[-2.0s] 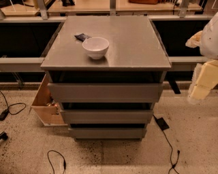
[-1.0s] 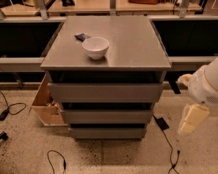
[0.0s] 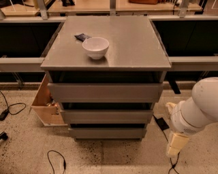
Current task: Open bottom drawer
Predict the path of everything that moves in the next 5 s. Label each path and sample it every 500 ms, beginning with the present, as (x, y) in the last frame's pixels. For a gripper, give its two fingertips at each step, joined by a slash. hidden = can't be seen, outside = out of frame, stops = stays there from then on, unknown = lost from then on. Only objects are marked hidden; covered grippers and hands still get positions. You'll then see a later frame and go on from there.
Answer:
robot gripper with yellow fingers: (167, 105)/(170, 156) (151, 119)/(154, 165) (139, 129)/(142, 171) (137, 130)/(139, 169) (135, 131)/(138, 169) (131, 133)/(134, 167) (128, 133)/(131, 163) (129, 133)/(131, 163) (129, 132)/(130, 161) (129, 128)/(129, 156) (127, 126)/(127, 151)

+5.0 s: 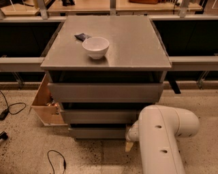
gray drawer: (108, 132) (108, 132) (107, 134) (107, 137) (107, 138) (107, 139) (107, 140) (107, 141) stops
robot gripper with yellow fingers: (127, 126)/(127, 151) (126, 128)/(126, 149) (130, 134)/(130, 146) (133, 140)/(134, 145) (135, 141)/(135, 147) (136, 143)/(136, 149) (137, 145)/(138, 151) (138, 147)/(139, 153) (139, 150)/(140, 156) (139, 147)/(140, 158) (139, 140)/(141, 166)

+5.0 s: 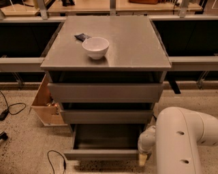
gray drawer: (107, 143) (107, 143) (107, 144) (107, 145) (107, 145) (107, 145) (107, 145) (107, 145) (107, 145) (108, 147) (108, 151)
robot gripper with yellow fingers: (139, 140)/(141, 166) (141, 145)/(143, 170) (143, 150)/(145, 173) (145, 154)/(147, 173) (144, 155)/(147, 173) (137, 151)/(142, 173) (134, 147)/(140, 173) (134, 146)/(140, 173) (136, 152)/(138, 168) (137, 159)/(138, 173) (138, 166)/(139, 173)

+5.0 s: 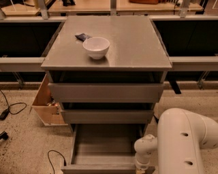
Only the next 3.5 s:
robot gripper with yellow fingers: (138, 166)/(139, 173) (138, 168)/(139, 173) (138, 170)/(140, 173) (139, 170)/(141, 173) (139, 170)/(140, 173) (139, 168)/(141, 173) (139, 161)/(142, 173) (139, 150)/(145, 173)

